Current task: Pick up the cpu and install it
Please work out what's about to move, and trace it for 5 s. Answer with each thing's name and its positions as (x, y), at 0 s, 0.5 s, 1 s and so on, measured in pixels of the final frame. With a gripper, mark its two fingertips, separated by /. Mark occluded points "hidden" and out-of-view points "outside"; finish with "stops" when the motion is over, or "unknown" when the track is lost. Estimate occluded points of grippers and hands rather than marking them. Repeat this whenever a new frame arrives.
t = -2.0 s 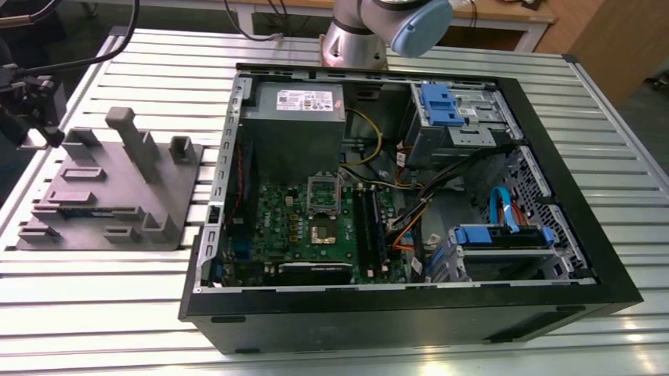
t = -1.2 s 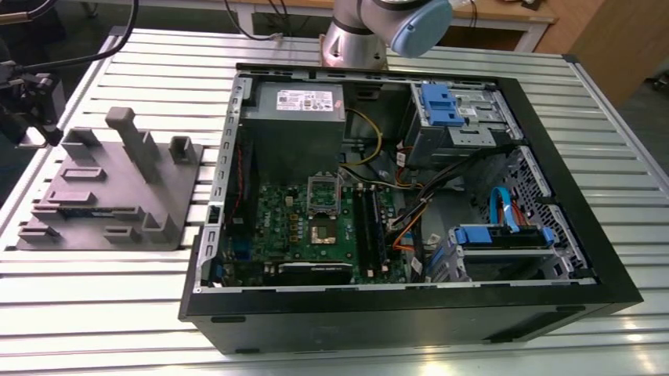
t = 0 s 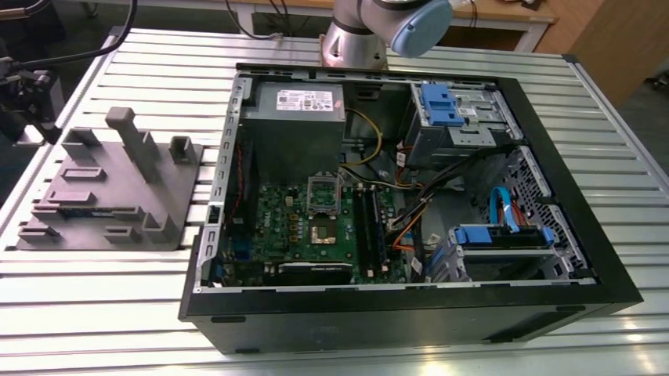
square silver CPU chip: (30, 135) (29, 133) (27, 132) (26, 131) (24, 129) (22, 127) (19, 125) (16, 121) (13, 118) (10, 113) (6, 108)
gripper: (59, 148)/(29, 147) (59, 147)/(29, 146) (57, 145)/(27, 144) (56, 143)/(26, 143) (54, 142)/(24, 141) (52, 140)/(22, 139) (51, 137)/(19, 137) (48, 134)/(17, 134) (45, 130)/(13, 130) (41, 126)/(9, 126) (38, 122)/(5, 121)

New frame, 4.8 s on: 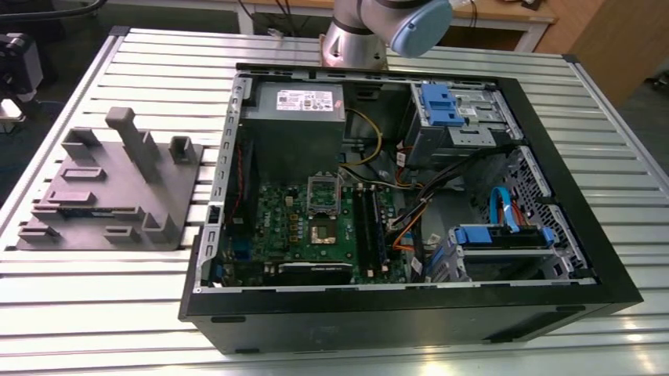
square silver CPU chip: (7, 110) (4, 105) (1, 100) (0, 96) hidden hidden hidden hidden hidden hidden hidden
gripper: (39, 124)/(7, 123) (36, 119)/(3, 119) (32, 115)/outside (28, 110)/outside (23, 105)/outside (18, 99)/outside (14, 94)/outside (9, 88)/outside stops

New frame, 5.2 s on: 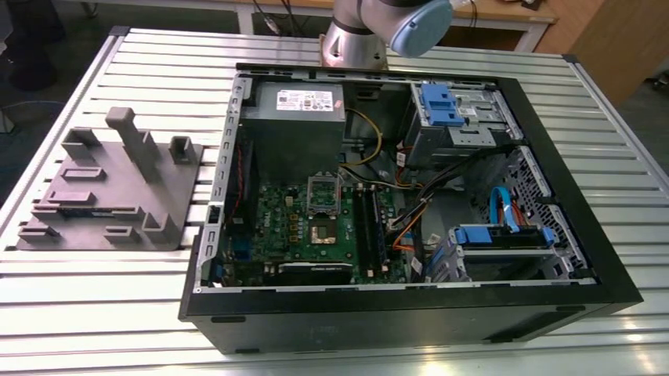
gripper: (11, 86)/outside (13, 86)/outside (14, 86)/outside (16, 86)/outside (18, 86)/outside (20, 86)/outside (22, 86)/outside (24, 86)/outside stops

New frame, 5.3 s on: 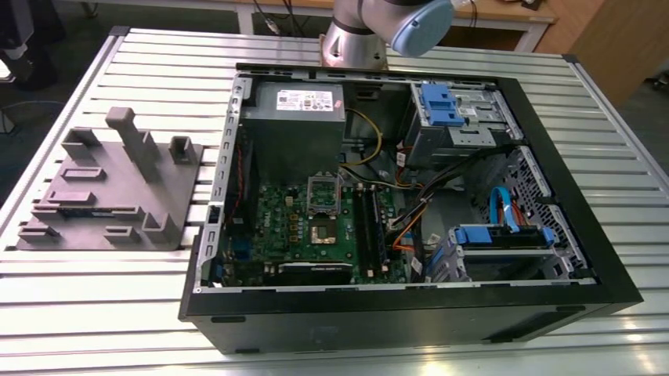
square silver CPU chip: (0, 71) (0, 70) (1, 70) (3, 70) (5, 70) (7, 70) (9, 70) (11, 70) (13, 70) stops
gripper: (29, 86)/outside (31, 86)/outside (32, 86)/outside (34, 86)/outside (36, 86)/outside (38, 86)/(1, 85) (40, 86)/(4, 85) (42, 86)/(6, 85) (44, 86)/(8, 85) stops

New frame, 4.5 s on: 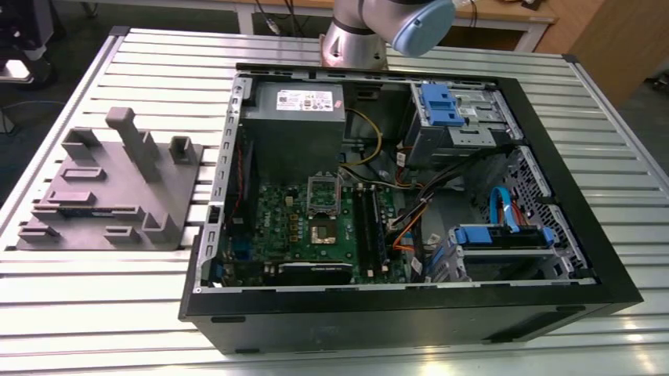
square silver CPU chip: (16, 70) (18, 70) (20, 70) (23, 71) (25, 71) (27, 71) (30, 71) (34, 71) (37, 71) (40, 71) (44, 71)
gripper: (47, 86)/(11, 85) (49, 87)/(13, 85) (51, 87)/(15, 85) (53, 87)/(17, 86) (54, 87)/(18, 86) (57, 87)/(21, 86) (59, 87)/(24, 86) (64, 87)/(28, 86) (67, 87)/(31, 86) (70, 87)/(34, 86) (73, 87)/(37, 86)

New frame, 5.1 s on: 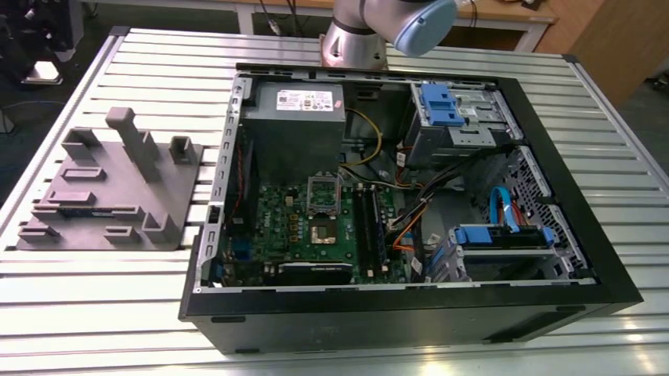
square silver CPU chip: (45, 71) (51, 72) (57, 72) (63, 72) (68, 72) (77, 72) (90, 72) (97, 73) (105, 73) (111, 73) (116, 73)
gripper: (74, 87)/(38, 86) (79, 87)/(43, 86) (85, 87)/(50, 86) (91, 87)/(55, 86) (95, 87)/(60, 86) (101, 87)/(66, 86) (113, 87)/(78, 86) (123, 88)/(88, 86) (130, 88)/(96, 87) (136, 88)/(101, 87) (141, 88)/(106, 87)

